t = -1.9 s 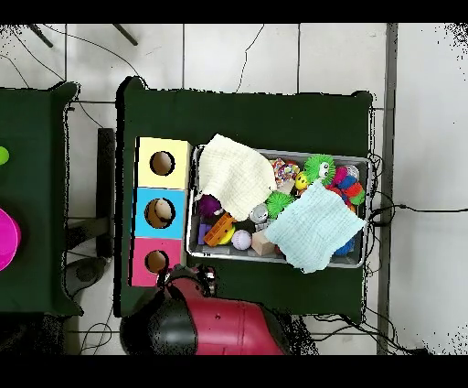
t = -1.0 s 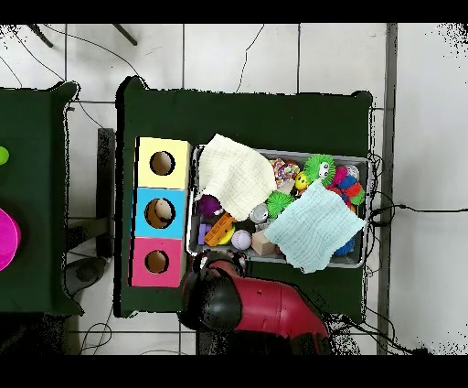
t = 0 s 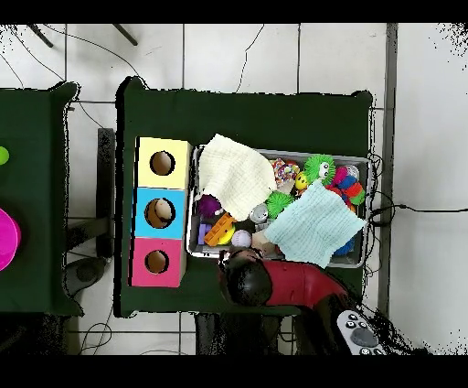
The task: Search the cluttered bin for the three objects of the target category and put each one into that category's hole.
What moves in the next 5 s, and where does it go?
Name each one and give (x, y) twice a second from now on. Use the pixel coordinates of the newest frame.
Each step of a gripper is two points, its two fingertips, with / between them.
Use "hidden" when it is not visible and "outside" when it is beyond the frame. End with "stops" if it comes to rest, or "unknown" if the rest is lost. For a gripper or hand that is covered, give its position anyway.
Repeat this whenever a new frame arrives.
gripper: (233, 252)/(247, 250) (236, 244)/(250, 242) (245, 232)/(259, 231) (254, 226)/(268, 225) (268, 214)/(282, 213) (287, 196)/(302, 195) (307, 186)/(321, 185) (306, 193)/(319, 192) (301, 197)/(314, 196) stops

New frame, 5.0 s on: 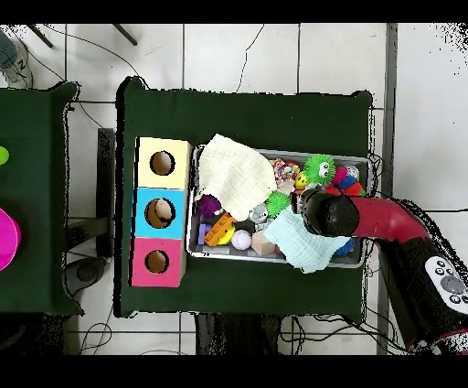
gripper: (298, 197)/(311, 196) (294, 194)/(307, 192) (288, 192)/(302, 190) (277, 195)/(291, 192) (272, 196)/(285, 193) (273, 195)/(284, 192) (273, 192)/(273, 192) (267, 191)/(267, 191) (271, 187)/(271, 187) (272, 185)/(272, 185) (272, 189)/(272, 189)

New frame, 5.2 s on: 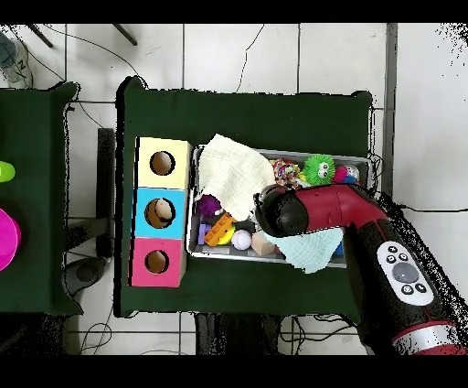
pink bowl: (3, 239) (3, 239) (3, 239) (3, 239) (3, 239) (3, 239) (3, 239) (3, 239) (3, 239) (3, 239) (7, 253)
gripper: (271, 192)/(278, 189) (273, 196)/(286, 192) (278, 194)/(292, 189) (283, 192)/(296, 187) (293, 190)/(306, 185) (299, 187)/(313, 183) (309, 185)/(309, 185) (309, 190)/(309, 190) (290, 188)/(290, 188) (259, 191)/(259, 191) (207, 217)/(207, 217)

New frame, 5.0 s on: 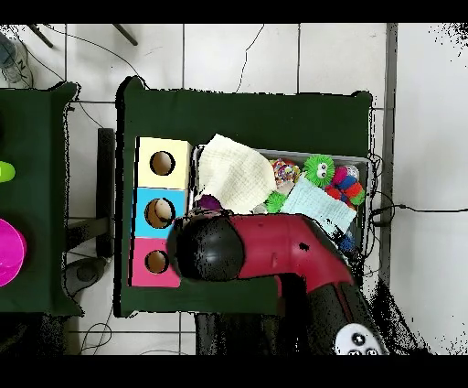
gripper: (202, 220)/(202, 220) (153, 265)/(153, 265) (152, 270)/(152, 270) (173, 263)/(173, 263) (183, 260)/(183, 260) (178, 258)/(178, 258) (172, 262)/(172, 262) (164, 265)/(164, 265) (161, 268)/(161, 268) (158, 273)/(158, 273) (156, 272)/(156, 272)

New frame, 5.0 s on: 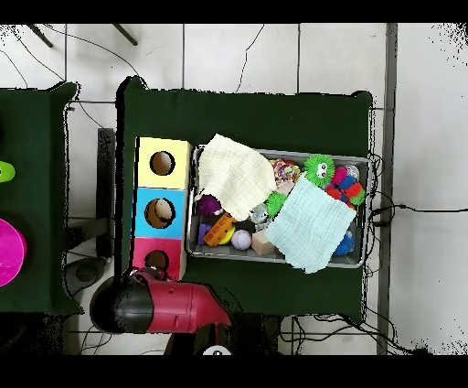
gripper: (156, 272)/(156, 272) (156, 268)/(156, 268) (156, 261)/(156, 261) (159, 262)/(160, 262) (158, 260)/(173, 265) (160, 254)/(175, 259) (159, 244)/(175, 249) (162, 239)/(179, 246) (210, 226)/(225, 233) (244, 223)/(258, 228) (230, 234)/(244, 237)

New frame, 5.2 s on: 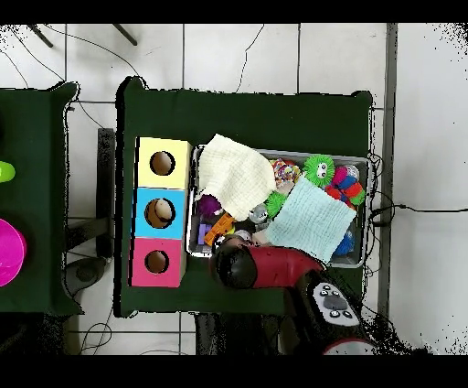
orange plastic toy: (219, 229) (219, 225) (221, 221) (221, 214) (221, 215) (220, 219) stops
purple block: (204, 234) (203, 233) (203, 227) (203, 220) (204, 221) (204, 225) stops
gripper: (227, 236)/(241, 239) (214, 237)/(228, 239) (219, 232)/(232, 234) (219, 223)/(232, 224) (221, 219)/(234, 219) (227, 223)/(241, 224) (242, 228)/(257, 231) (248, 222)/(263, 225) (264, 218)/(278, 220) (290, 220)/(305, 222) (304, 213)/(319, 215)

